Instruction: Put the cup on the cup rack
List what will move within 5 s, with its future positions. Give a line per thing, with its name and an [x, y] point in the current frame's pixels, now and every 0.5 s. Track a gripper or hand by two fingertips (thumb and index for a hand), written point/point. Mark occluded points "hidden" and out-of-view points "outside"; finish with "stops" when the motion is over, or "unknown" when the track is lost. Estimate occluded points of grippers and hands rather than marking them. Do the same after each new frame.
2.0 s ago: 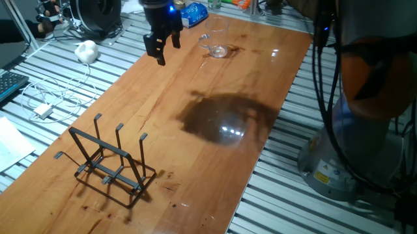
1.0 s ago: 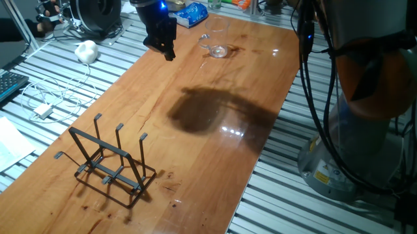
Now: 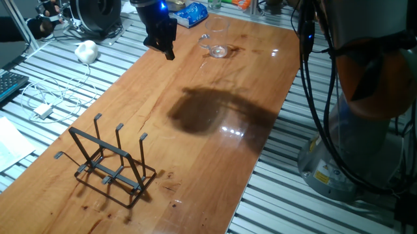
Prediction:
human hand on the left: [48, 18]/[58, 8] [48, 18]/[58, 8] [48, 18]/[58, 8] [46, 15]/[55, 7] [27, 8]/[34, 8] [32, 6]/[38, 6] [36, 5]/[43, 4] [42, 3]/[48, 1] [42, 3]/[49, 2] [37, 6]/[43, 4] [36, 7]/[42, 5]
gripper: [171, 57]/[171, 57] [171, 57]/[171, 57] [171, 57]/[171, 57] [171, 57]/[171, 57] [170, 58]/[170, 58] [170, 58]/[171, 57] [172, 55]/[178, 49] [182, 49]/[188, 44] [191, 39]/[196, 35] [201, 30]/[201, 30] [204, 26]/[204, 26]

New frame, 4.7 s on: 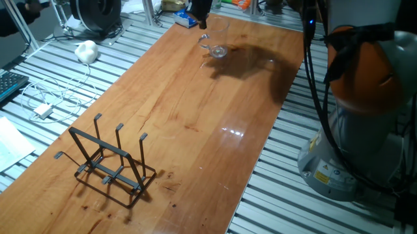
clear plastic cup with handle: [217, 38] [213, 40] [209, 42] [222, 45] [239, 49] [246, 50] [231, 46] [216, 42] [206, 42] [198, 46] [200, 53]
human hand on the right: outside outside [219, 52]/[203, 47] [231, 55]/[215, 50] [246, 58]/[230, 55] [252, 59]/[236, 56] [239, 56]/[223, 52] [225, 52]/[210, 48] [216, 51]/[201, 47] [209, 54]/[194, 50] [211, 61]/[195, 58]
gripper: [203, 27]/[203, 27] [204, 26]/[204, 26] [208, 29]/[210, 28] [211, 29]/[215, 24] [212, 25]/[216, 21] [214, 28]/[218, 24] [218, 32]/[223, 27] [215, 31]/[220, 27] [207, 18]/[211, 14] [197, 17]/[202, 13] [191, 21]/[196, 18]

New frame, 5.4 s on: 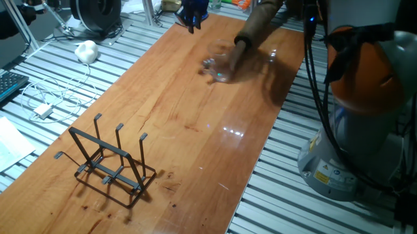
clear plastic cup with handle: [221, 62] [239, 55] [226, 43] [217, 34] [209, 28] [201, 27] [203, 27] [205, 29] [207, 31] [206, 37] [205, 36]
human hand on the right: [231, 70]/[216, 66] [248, 60]/[233, 57] [235, 51]/[220, 47] [225, 24]/[212, 16] [214, 12]/[207, 11] [211, 17]/[204, 12] [212, 26]/[205, 19] [212, 28]/[203, 27] [213, 33]/[201, 34] [217, 43]/[200, 38] [215, 42]/[198, 40]
human hand on the left: [29, 8]/[35, 7] [34, 13]/[41, 12] [36, 11]/[44, 10] [36, 7]/[44, 6] [34, 8]/[41, 7] [32, 11]/[39, 9] stops
gripper: [191, 30]/[197, 27] [199, 41]/[205, 37] [207, 41]/[212, 37] [204, 29]/[209, 25] [197, 27]/[202, 23] [196, 33]/[201, 30] [194, 40]/[200, 36] [195, 37]/[201, 33] [193, 35]/[203, 29] [190, 35]/[204, 27] [191, 36]/[200, 30]

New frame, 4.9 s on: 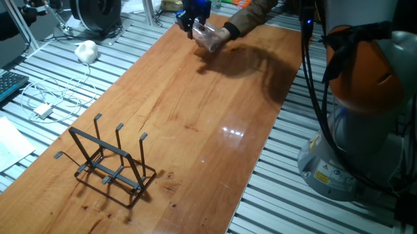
clear plastic cup with handle: [205, 36] [203, 36] [199, 35] [194, 36] [190, 38] [186, 41] [185, 40] [183, 40] [181, 40] [178, 42] [177, 42]
human hand on the right: [216, 41]/[197, 40] [214, 43]/[198, 39] [213, 44]/[198, 38] [225, 42]/[213, 35] [260, 33]/[249, 30] [294, 23]/[285, 24] [301, 21]/[292, 23] [264, 17]/[253, 11] [219, 36]/[215, 39] [233, 25]/[229, 27] [244, 12]/[240, 14]
gripper: [191, 36]/[201, 30] [191, 34]/[198, 30] [192, 33]/[196, 31] [186, 32]/[190, 30] [179, 34]/[183, 32] [177, 38]/[181, 37] [177, 39]/[181, 36] [177, 39]/[181, 36] [178, 39]/[180, 36] [169, 43]/[172, 41] [172, 40]/[175, 38]

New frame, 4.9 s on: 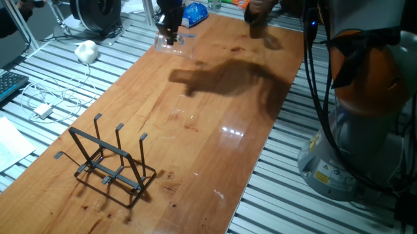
clear plastic cup with handle: [175, 44] [184, 36] [187, 40] [184, 37] [185, 43] [181, 39] [175, 27] [166, 31] [162, 31] [158, 32] [154, 34]
human hand on the right: [255, 8]/[251, 8] [199, 24]/[197, 40] [201, 28]/[195, 48] [197, 26]/[195, 47] [197, 35]/[195, 51] [192, 34]/[189, 46] [184, 25]/[180, 34] [173, 23]/[163, 36] [172, 23]/[163, 33] [174, 29]/[165, 38] [176, 34]/[168, 44]
gripper: [171, 42]/[174, 40] [181, 36]/[183, 34] [183, 38]/[185, 36] [178, 37]/[181, 35] [176, 37]/[180, 33] [173, 38]/[181, 31] [171, 39]/[176, 34] [167, 39]/[177, 34] [165, 40]/[176, 36] [168, 40]/[172, 38] [163, 41]/[167, 39]

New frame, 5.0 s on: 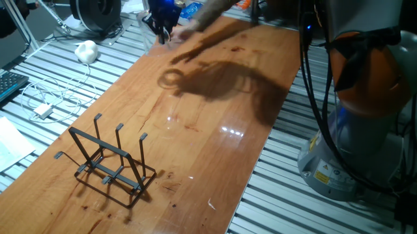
clear plastic cup with handle: [154, 34] [153, 41] [145, 51] [142, 52] [139, 54] [132, 59] [129, 70] [127, 78] [126, 79] [125, 79] [120, 85]
human hand on the right: [176, 34]/[168, 44] outside outside outside [276, 2]/[274, 7] [272, 2]/[272, 7] [272, 3]/[272, 8] [275, 3]/[274, 8] stops
gripper: [163, 41]/[167, 39] [161, 49]/[166, 47] [156, 59]/[161, 56] [157, 59]/[161, 56] [157, 59]/[160, 56] [150, 63]/[154, 60] [147, 76]/[151, 73] [144, 86]/[148, 82] [144, 87]/[148, 84] [144, 87]/[147, 83] [138, 93]/[142, 89]

